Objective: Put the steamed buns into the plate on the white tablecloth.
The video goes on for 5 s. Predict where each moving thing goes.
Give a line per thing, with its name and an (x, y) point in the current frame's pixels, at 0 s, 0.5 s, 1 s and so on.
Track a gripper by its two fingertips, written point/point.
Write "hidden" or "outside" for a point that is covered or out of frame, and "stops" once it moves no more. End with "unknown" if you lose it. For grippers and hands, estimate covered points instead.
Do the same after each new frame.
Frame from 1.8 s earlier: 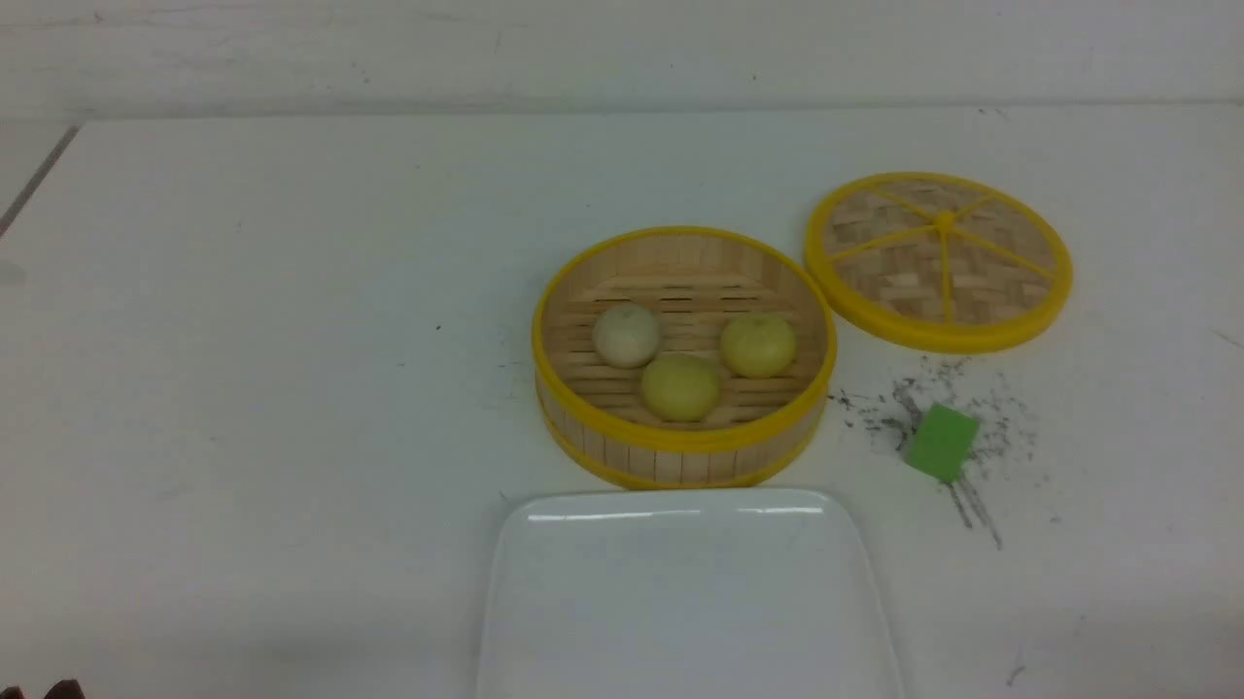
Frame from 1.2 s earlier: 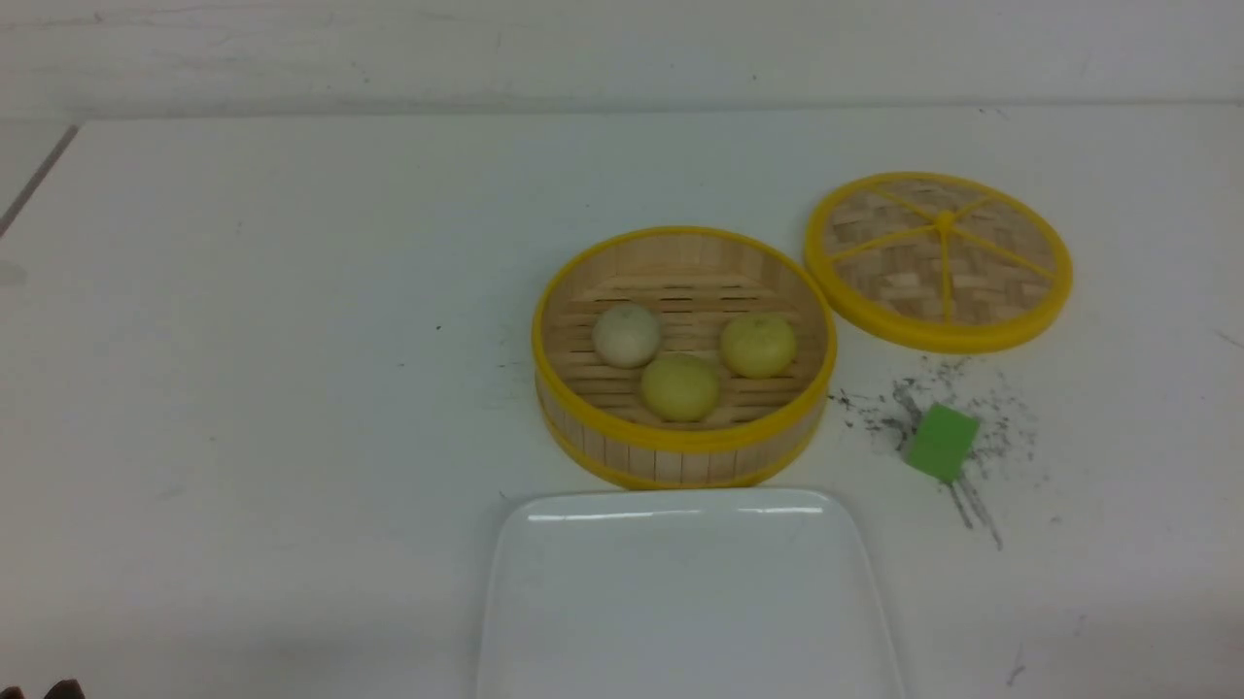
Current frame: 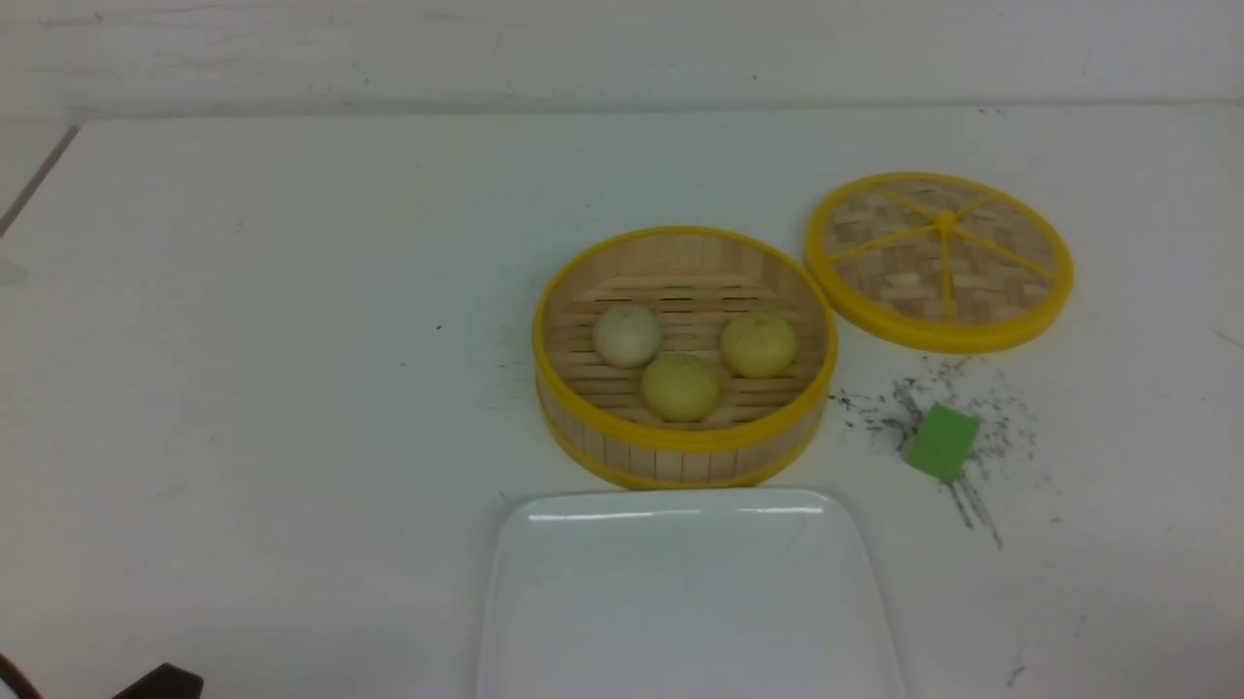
yellow steamed bun: (758, 344) (758, 344) (758, 344) (758, 344) (758, 344) hidden hidden (844, 484) (806, 584) (783, 645) (783, 645)
robot's left gripper: outside/(175, 683) (91, 662)/(111, 639) outside outside outside outside outside outside outside (256, 430)/(311, 415) (565, 341)/(625, 336)
robot's right gripper: outside outside outside (922, 549)/(959, 545) (730, 306)/(788, 295) (726, 333)/(770, 318) (803, 242)/(807, 241) (805, 503)/(815, 501) (732, 599)/(814, 566) (1140, 523)/(1149, 519) (1232, 671)/(1232, 670)

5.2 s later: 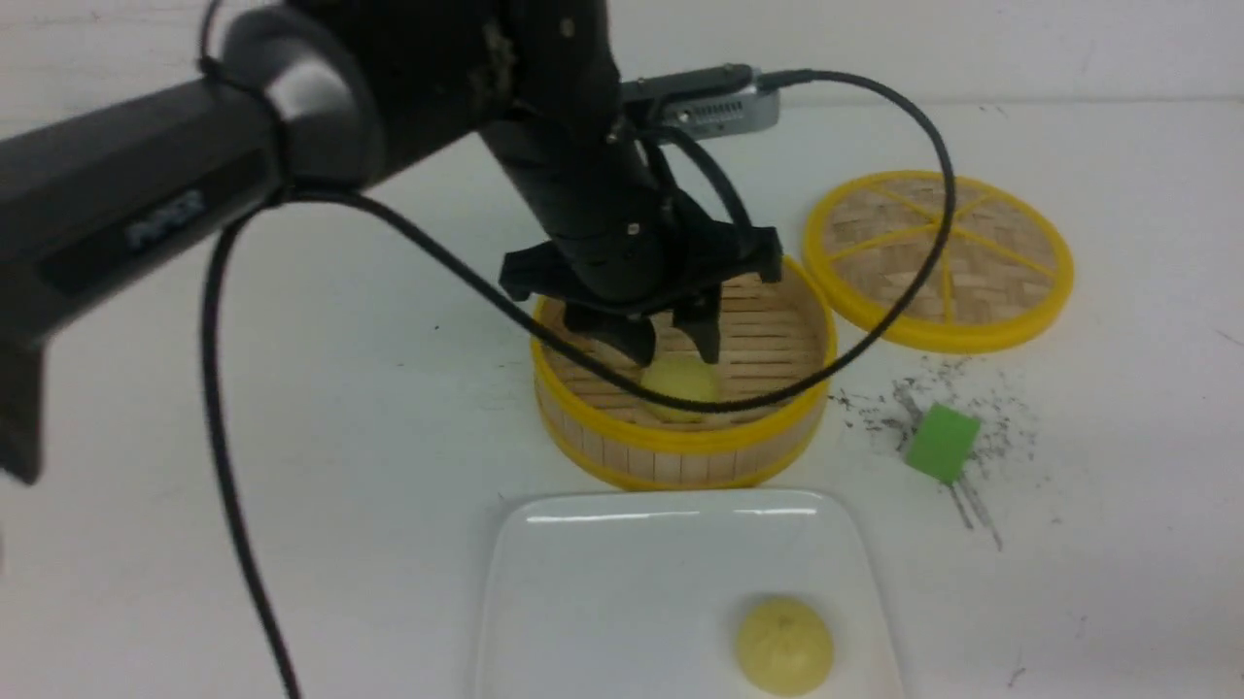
yellow steamed bun: (680, 386) (680, 386) (672, 306) (662, 205) (651, 104) (652, 356) (655, 630) (657, 636) stops
white steamed bun: (626, 334) hidden hidden hidden (626, 334) (626, 334) (626, 334) (626, 334) (626, 334) (582, 276) (535, 368)
robot's left gripper: (651, 349)/(712, 347) (664, 373)/(717, 376) (664, 359)/(717, 364) (672, 386)/(683, 388) (675, 142)/(678, 142) (590, 439)/(595, 440) (620, 610)/(682, 624) (642, 347)/(738, 347) (598, 325)/(675, 328) (616, 319)/(620, 319) (487, 349)/(493, 350)
robot's right gripper: (1223, 668)/(1224, 668) (1221, 663)/(1222, 663) (1220, 664)/(1223, 663) (1218, 664)/(1223, 662) (1216, 664)/(1222, 661) (1208, 666)/(1218, 662) (1202, 667)/(1214, 662) stops

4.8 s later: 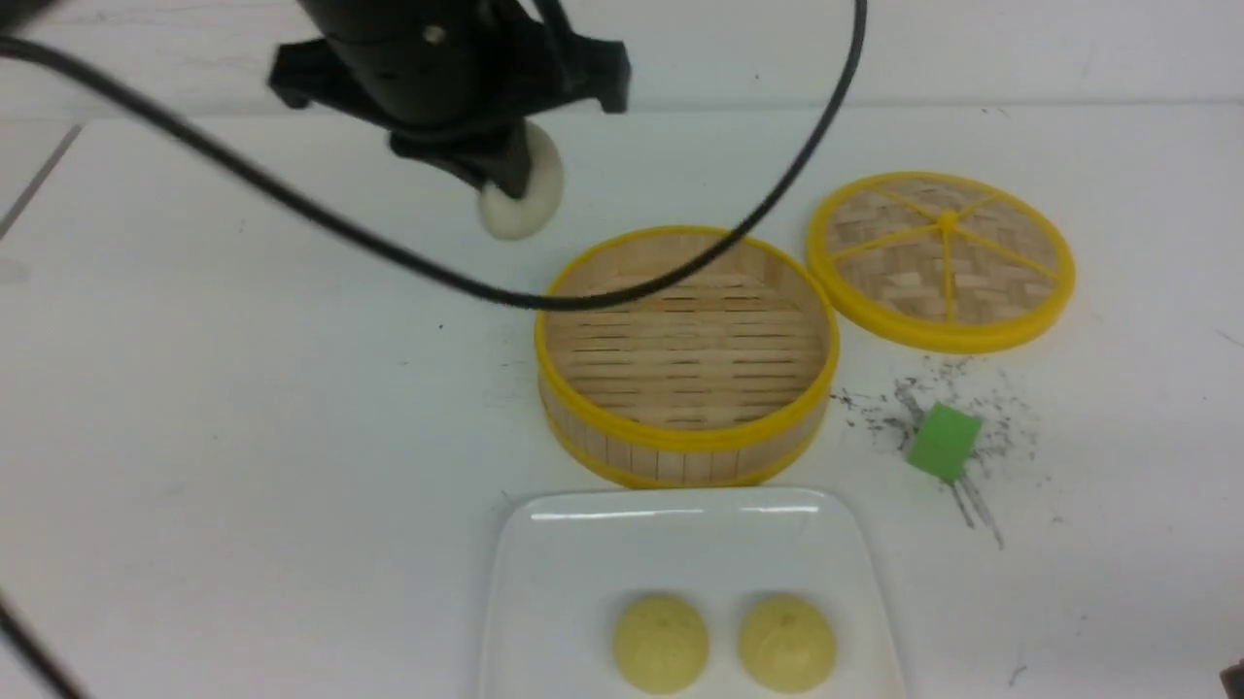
white steamed bun: (519, 181) (558, 649) (547, 640) (559, 656) (570, 668) stops
robot's left gripper: (505, 182)/(511, 182) (551, 628)/(560, 630) (542, 616)/(610, 621) (537, 492)/(620, 498) (565, 486)/(575, 488) (574, 488)/(574, 488) (562, 499)/(562, 499) (562, 499)/(562, 499) (561, 499)/(562, 500) (553, 489)/(556, 489) (336, 347)/(341, 348)
robot's right gripper: (1196, 667)/(1213, 661) (1195, 668)/(1214, 661) (1199, 684)/(1221, 675) outside outside outside outside outside outside outside outside

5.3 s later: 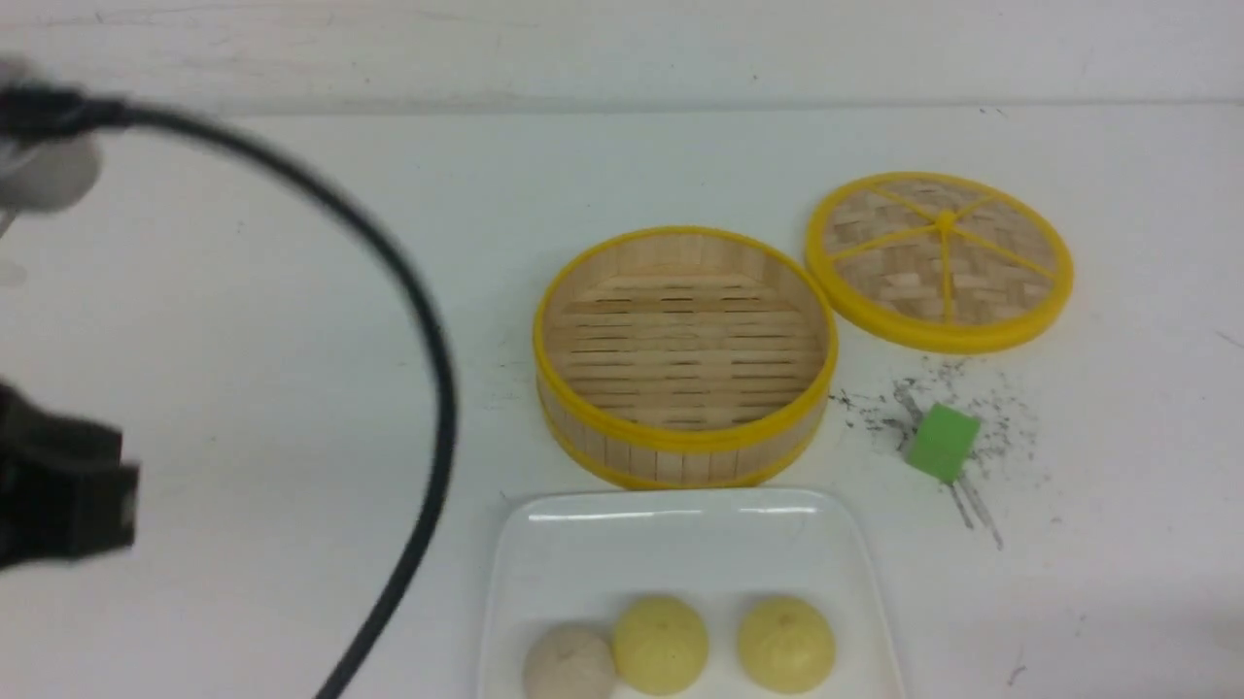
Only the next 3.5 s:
robot's left gripper: (95, 444)/(101, 444) (270, 557)/(273, 557) (269, 592)/(274, 592) (122, 610)/(130, 611) (73, 691)/(84, 691) outside stops

